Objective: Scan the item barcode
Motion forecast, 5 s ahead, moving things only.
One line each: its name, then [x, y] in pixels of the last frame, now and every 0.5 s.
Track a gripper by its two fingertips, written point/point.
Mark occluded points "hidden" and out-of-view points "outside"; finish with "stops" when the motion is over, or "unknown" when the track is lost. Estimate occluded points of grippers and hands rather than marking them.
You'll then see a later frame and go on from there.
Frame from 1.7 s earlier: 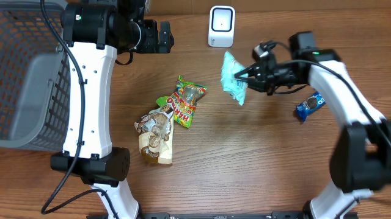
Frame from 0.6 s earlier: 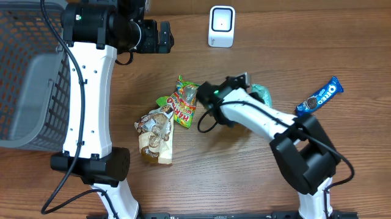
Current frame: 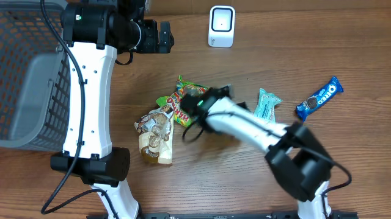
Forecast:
teal snack packet: [266, 108] [266, 108] [265, 109] [265, 109] [264, 109] [264, 109] [260, 114] [252, 125] [250, 129] stops
robot's right gripper: [235, 120]/[252, 115] [263, 85]/[282, 92] [272, 95]/[283, 101] [268, 97]/[276, 100] [267, 102]/[267, 102] [265, 97]/[265, 97] [260, 112]/[260, 112] [250, 115]/[250, 115] [231, 129]/[245, 126] [208, 114]/[229, 111] [258, 111]/[258, 111]

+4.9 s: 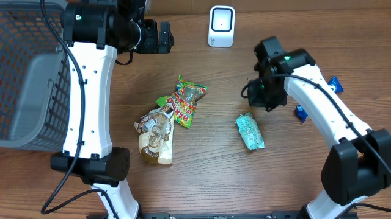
teal snack packet: [250, 131] [247, 132] [245, 134] [243, 135] [243, 135] [243, 135] [241, 135] [240, 129] [243, 102] [240, 83] [246, 55]
robot's right gripper: [256, 105]/[257, 105] [254, 127]/[254, 127] [243, 131]/[243, 131] [251, 121]/[257, 122] [255, 126]/[269, 127] [247, 137]/[259, 135] [243, 137]/[252, 138] [246, 142]/[246, 142] [248, 97]/[249, 97] [248, 89]/[248, 88] [254, 68]/[255, 67]

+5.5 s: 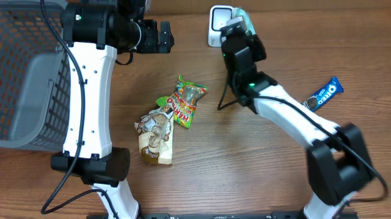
teal snack packet: [243, 23] [234, 24] [239, 26] [235, 18] [232, 11] [227, 5] [221, 9] [224, 14] [230, 21] [234, 26] hidden
robot's right gripper: [249, 35]/[249, 35] [239, 32]/[239, 31] [245, 31]/[245, 31] [232, 31]/[232, 31] [239, 16]/[239, 16] [234, 9]/[234, 9] [228, 10]/[228, 10] [232, 17]/[232, 17] [217, 30]/[217, 30] [260, 31]/[260, 31] [345, 95]/[345, 95]

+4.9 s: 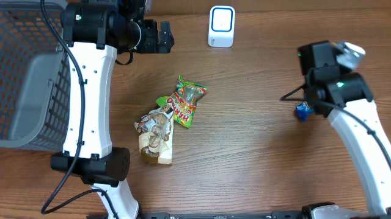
green Haribo candy bag: [183, 102] [183, 102] [183, 102] [183, 102] [183, 102] [183, 102] [190, 103] [211, 107] [221, 109] [213, 109] [212, 110]
robot's right gripper: [338, 87]/[338, 87] [341, 107]/[341, 107] [323, 103]/[339, 114] [253, 78]/[267, 83] [209, 92]/[222, 97] [187, 101]/[200, 104] [200, 110]/[200, 110] [231, 111]/[243, 111] [222, 98]/[238, 104] [214, 105]/[230, 113] [214, 116]/[214, 116]

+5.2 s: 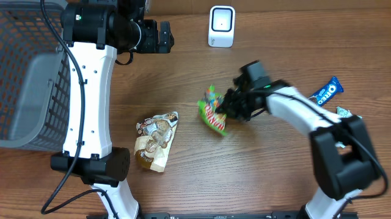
green Haribo candy bag: [214, 110] [235, 84] [238, 101] [241, 118] [246, 129] [258, 114] [266, 103] [268, 100] [268, 101] [266, 98] [262, 95]
robot's right gripper: [218, 110]/[218, 110] [235, 88]/[235, 88] [236, 91]/[236, 91] [237, 109]/[237, 109] [260, 127]/[260, 127] [269, 98]/[271, 98] [235, 120]/[260, 106] [263, 98]/[291, 106] [268, 108]/[287, 123] [268, 98]/[283, 113] [272, 97]/[282, 105]

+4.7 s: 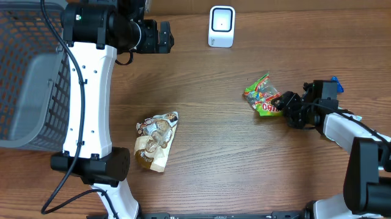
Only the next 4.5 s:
green Haribo candy bag: [264, 96] [261, 94] [257, 92] [259, 96] [262, 108] [246, 113] [230, 119] [214, 125] [202, 139] [199, 142]
robot's right gripper: [273, 102]/[282, 112] [271, 92]/[283, 101] [263, 90]/[276, 97] [268, 96]/[269, 96] [281, 98]/[282, 98] [263, 96]/[263, 96] [223, 111]/[223, 111] [204, 131]/[212, 112] [186, 149]/[208, 126] [212, 113]/[239, 120]

